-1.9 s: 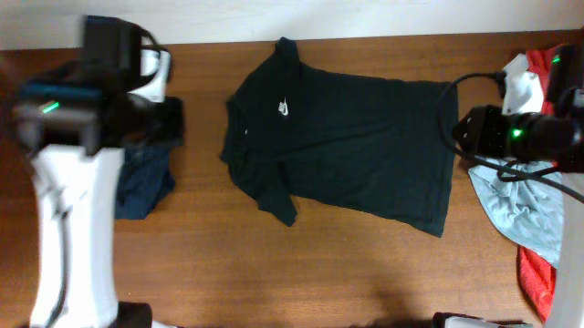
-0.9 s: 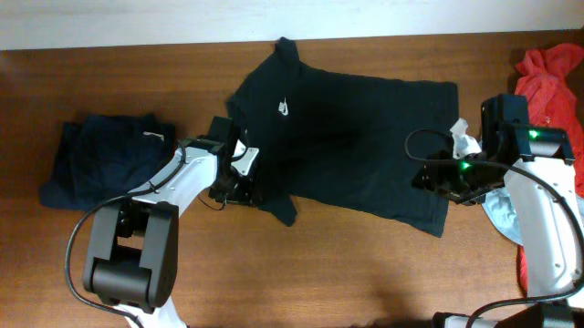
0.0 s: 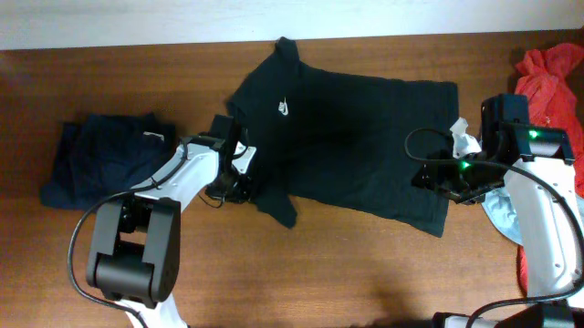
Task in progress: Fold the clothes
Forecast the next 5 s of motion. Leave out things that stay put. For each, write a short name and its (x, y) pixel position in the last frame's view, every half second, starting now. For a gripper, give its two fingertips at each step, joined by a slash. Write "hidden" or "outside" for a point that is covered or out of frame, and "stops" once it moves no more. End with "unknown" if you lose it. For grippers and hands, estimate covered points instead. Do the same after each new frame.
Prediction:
dark T-shirt with white logo: (339, 143) (338, 143) (317, 151) (316, 152) (316, 152) (326, 162) (328, 165) (328, 165) (319, 163) (298, 158) (287, 156)
robot's left gripper: (245, 197)/(245, 197) (240, 187)/(240, 187) (193, 185)/(194, 185) (184, 180)/(196, 179) (207, 171)/(208, 171) (207, 171)/(208, 171) (211, 152)/(222, 153) (238, 91)/(248, 95) (241, 107)/(247, 108) (195, 116)/(198, 115) (190, 106)/(207, 104)
robot's right gripper: (412, 181)/(433, 189) (412, 181)/(433, 189) (412, 180)/(434, 189) (411, 200)/(436, 209) (400, 242)/(400, 242) (421, 273)/(421, 273) (440, 247)/(440, 247) (427, 226)/(433, 230) (411, 217)/(416, 220) (410, 215)/(416, 219) (405, 177)/(406, 177)

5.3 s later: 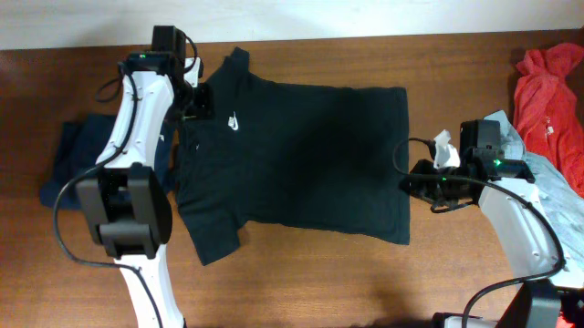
dark T-shirt with white logo: (287, 156) (288, 156) (292, 160) (310, 168) (318, 171) (326, 174) stops
robot's left gripper: (190, 115)/(212, 113) (176, 116)/(200, 113) (144, 85)/(177, 84) (143, 95)/(177, 94) (124, 110)/(167, 109) (153, 151)/(183, 147) (205, 229)/(229, 224) (222, 287)/(246, 279) (224, 283)/(244, 275) (214, 269)/(236, 261) (221, 273)/(228, 270)
robot's right gripper: (400, 184)/(408, 187) (393, 214)/(393, 214) (404, 228)/(405, 228) (418, 226)/(419, 226) (429, 225)/(433, 227) (416, 203)/(433, 212) (416, 206)/(436, 216) stops

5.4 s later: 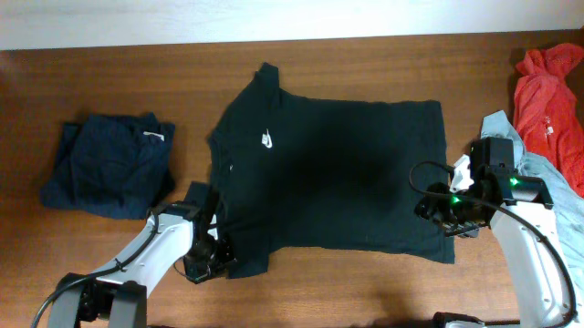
dark T-shirt with white logo: (326, 174) (327, 171) (329, 168) (329, 166) (329, 164) stops
robot's left gripper: (226, 273)/(226, 273) (218, 226)/(218, 226) (217, 191)/(217, 191) (217, 181)/(217, 181) (221, 164)/(221, 164) (218, 156)/(220, 156) (202, 166)/(230, 161) (192, 193)/(222, 186) (196, 180)/(225, 173) (196, 174)/(226, 168) (197, 174)/(227, 168)
robot's right gripper: (416, 209)/(436, 220) (416, 210)/(436, 220) (417, 211)/(437, 221) (417, 211)/(438, 221) (417, 211)/(438, 221) (417, 211)/(438, 221) (417, 213)/(438, 223) (414, 227)/(440, 242) (408, 258)/(427, 274) (405, 249)/(421, 266) (419, 259)/(419, 260)

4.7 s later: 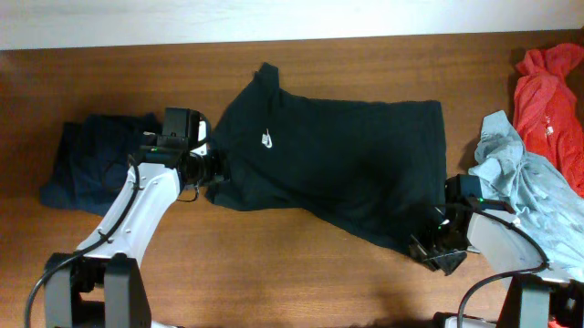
dark T-shirt with white logo: (329, 162) (329, 159) (327, 153) (325, 149) stops
robot's left gripper: (196, 174)/(226, 168) (198, 174)/(227, 168) (198, 174)/(227, 168) (198, 174)/(227, 168) (198, 174)/(227, 168) (197, 173)/(229, 168) (241, 159)/(261, 172) (262, 172)/(273, 187) (262, 180)/(264, 182) (265, 164)/(265, 164) (272, 127)/(272, 128)
robot's right gripper: (412, 255)/(418, 262) (422, 251)/(423, 252) (436, 204)/(437, 204) (439, 170)/(439, 170) (438, 158)/(438, 158) (428, 162)/(445, 172) (416, 188)/(433, 198) (414, 191)/(432, 201) stops

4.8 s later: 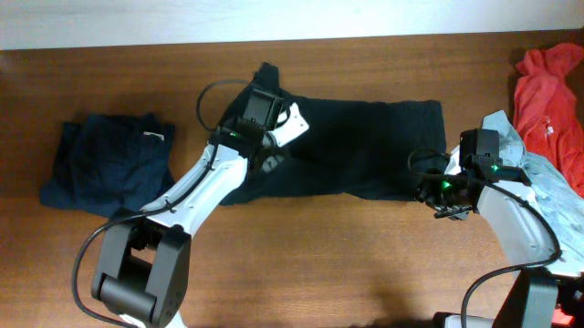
robot's left gripper: (273, 138)/(273, 138) (259, 127)/(279, 152) (223, 150)/(254, 173) (204, 154)/(236, 166) (234, 153)/(239, 155) (237, 153)/(237, 153) (236, 153)/(236, 153) (229, 152)/(233, 153) (212, 135)/(225, 138) (250, 137)/(250, 137) (252, 146)/(252, 146)
robot's right gripper: (414, 192)/(432, 203) (414, 192)/(432, 203) (414, 195)/(432, 205) (434, 194)/(441, 199) (442, 185)/(456, 194) (437, 197)/(446, 204) (445, 202)/(446, 202) (455, 203)/(464, 208) (448, 174)/(453, 177) (420, 171)/(420, 171) (429, 161)/(429, 161)

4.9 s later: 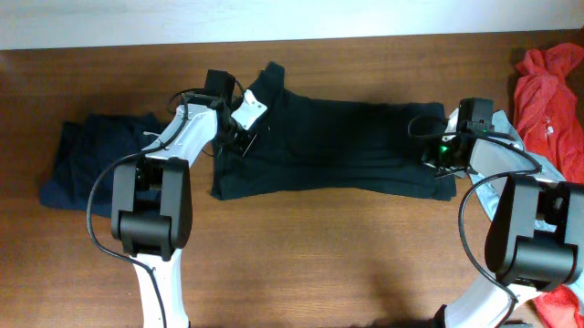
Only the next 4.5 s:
dark T-shirt with white logo: (328, 143) (328, 143) (328, 144) (331, 146) (337, 150) (339, 151) (338, 150) (330, 148) (314, 146) (313, 146)
robot's left gripper: (252, 146)/(252, 146) (252, 145)/(252, 145) (253, 144)/(253, 144) (253, 142)/(253, 142) (250, 135)/(254, 138) (237, 143)/(242, 144) (244, 161)/(245, 162) (221, 146)/(223, 146) (206, 156)/(212, 156) (207, 179)/(214, 179)
robot's right gripper: (427, 159)/(428, 159) (426, 172)/(427, 173) (416, 197)/(417, 197) (420, 202)/(420, 202) (431, 212)/(431, 213) (421, 179)/(433, 184) (419, 177)/(434, 184) (418, 177)/(434, 185) (414, 202)/(424, 207) (412, 217)/(417, 220)

